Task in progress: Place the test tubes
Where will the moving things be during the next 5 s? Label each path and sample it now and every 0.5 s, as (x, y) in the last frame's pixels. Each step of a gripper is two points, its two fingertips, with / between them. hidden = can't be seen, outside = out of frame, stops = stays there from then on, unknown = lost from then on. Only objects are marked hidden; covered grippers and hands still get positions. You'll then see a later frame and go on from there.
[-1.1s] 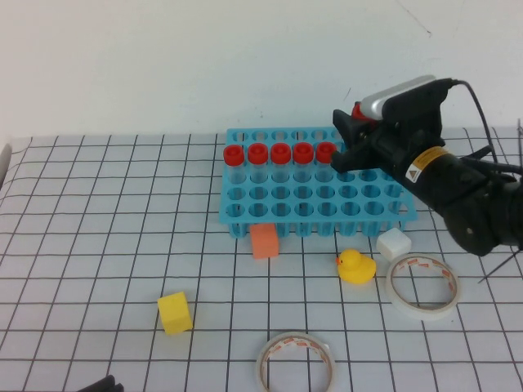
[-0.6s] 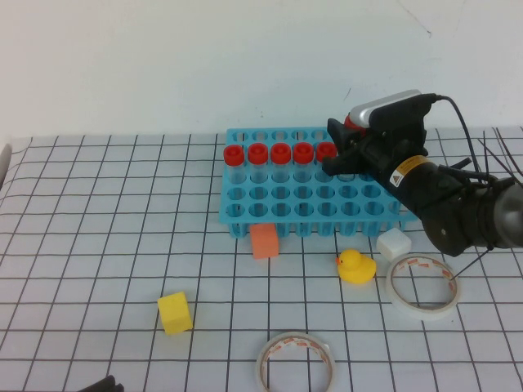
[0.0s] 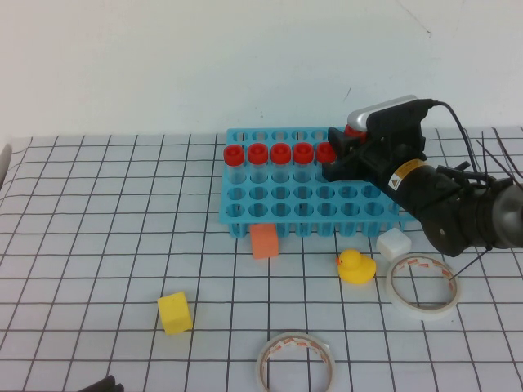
red-capped test tube: (351, 153) (351, 154) hidden (346, 166) stops
right gripper: (332, 132)/(326, 171) (331, 132)/(325, 172) (330, 132)/(326, 171) (351, 109)/(344, 142) outside outside outside outside outside outside outside

